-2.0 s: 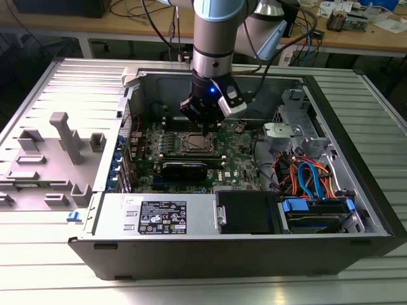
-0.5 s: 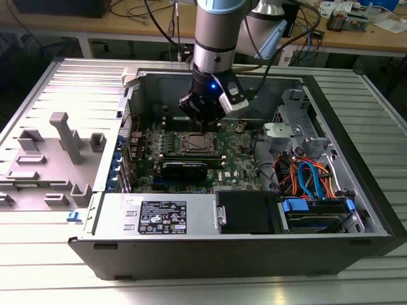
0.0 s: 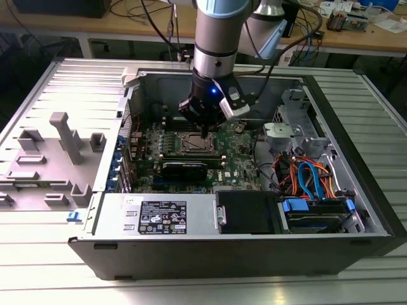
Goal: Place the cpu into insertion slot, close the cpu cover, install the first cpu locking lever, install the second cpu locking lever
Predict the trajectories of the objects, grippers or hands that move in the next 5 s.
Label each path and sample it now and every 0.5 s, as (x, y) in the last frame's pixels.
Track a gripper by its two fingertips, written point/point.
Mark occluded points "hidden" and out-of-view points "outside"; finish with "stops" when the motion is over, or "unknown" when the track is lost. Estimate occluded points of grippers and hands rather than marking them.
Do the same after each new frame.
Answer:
gripper: (202, 134)/(202, 134) (202, 134)/(202, 134) (202, 134)/(202, 134) (191, 143)/(191, 143) (187, 144)/(187, 144) (187, 146)/(186, 146) (185, 147)/(185, 147) (183, 148)/(182, 148) stops

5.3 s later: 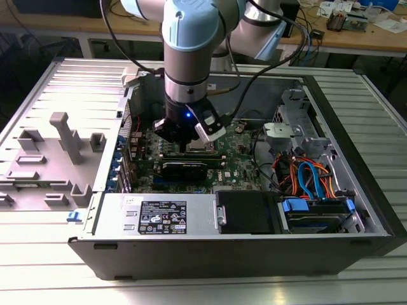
gripper: (181, 147)/(181, 147) (180, 148)/(180, 148) (180, 148)/(180, 148) (180, 146)/(180, 146) (180, 142)/(180, 142) (180, 137)/(180, 137) (180, 131)/(179, 131) (185, 132)/(185, 132) (188, 135)/(188, 135) (192, 141)/(191, 141) (191, 144)/(191, 144)

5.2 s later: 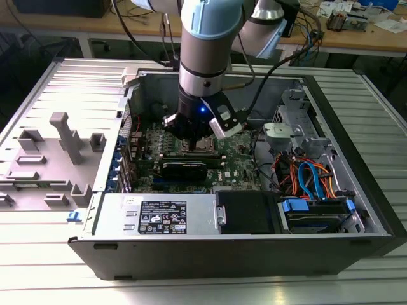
gripper: (190, 145)/(190, 145) (186, 146)/(186, 146) (184, 145)/(184, 145) (184, 146)/(183, 146) (183, 147)/(183, 147) (182, 149)/(181, 149) (181, 149)/(181, 149) stops

